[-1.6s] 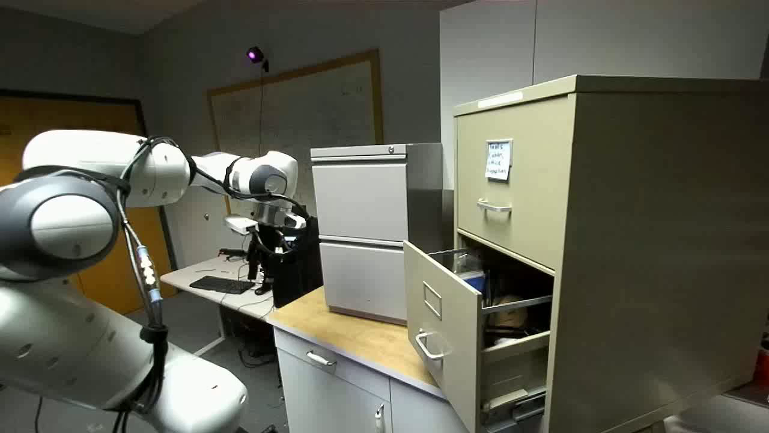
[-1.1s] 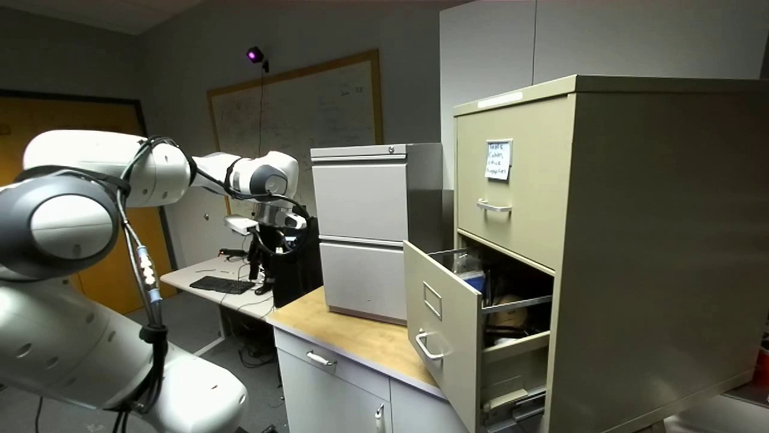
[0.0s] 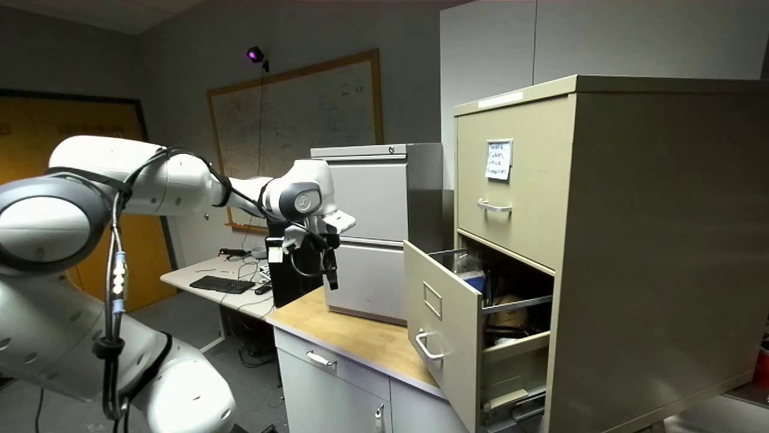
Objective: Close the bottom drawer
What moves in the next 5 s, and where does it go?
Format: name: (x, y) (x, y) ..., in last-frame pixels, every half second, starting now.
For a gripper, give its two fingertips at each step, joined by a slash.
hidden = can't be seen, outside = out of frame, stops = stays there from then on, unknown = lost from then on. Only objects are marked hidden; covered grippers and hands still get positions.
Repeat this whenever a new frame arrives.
beige file cabinet drawer: (469, 332) (471, 331) (474, 330) (477, 329) (481, 327) (485, 325) (489, 323) stops
gripper: (335, 289)/(335, 289) (377, 301)/(377, 301) (412, 292)/(412, 291) (429, 289)/(429, 289) (451, 279)/(451, 278) (447, 274)/(447, 273) (437, 256)/(437, 255) (445, 241)/(445, 241) (430, 238)/(430, 238) (422, 249)/(422, 249) (419, 270)/(419, 270)

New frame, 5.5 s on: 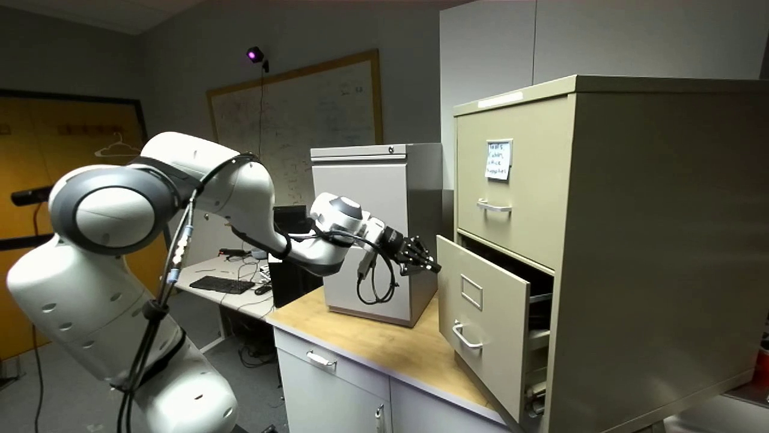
gripper: (440, 270)/(440, 270) (448, 267)/(448, 267) (448, 267)/(449, 267) (451, 267)/(451, 266) (450, 264)/(450, 264) (445, 252)/(445, 252) (443, 250)/(443, 250) (427, 253)/(427, 253) (389, 296)/(389, 296) (388, 334)/(388, 334) (412, 334)/(412, 334)

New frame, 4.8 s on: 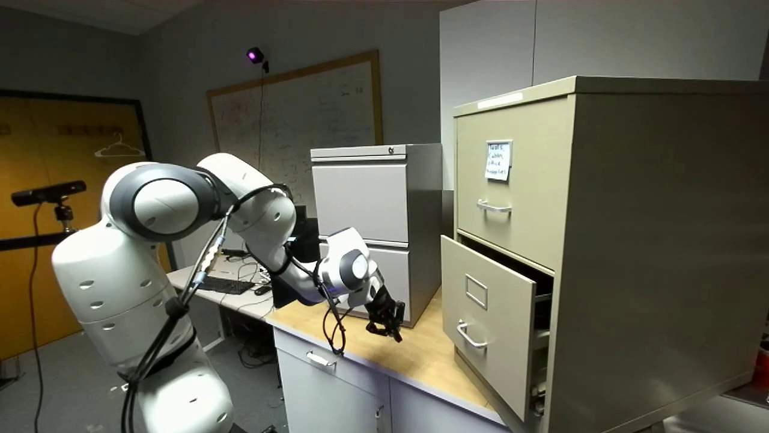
gripper: (399, 341)/(399, 341) (427, 319)/(428, 319) (459, 282)/(459, 281) (439, 271)/(439, 270) (445, 265)/(445, 265) (438, 279)/(438, 278) (428, 286)/(428, 286) (422, 288)/(422, 287) (437, 298)/(437, 298) (449, 298)/(450, 298) (462, 289)/(462, 289)

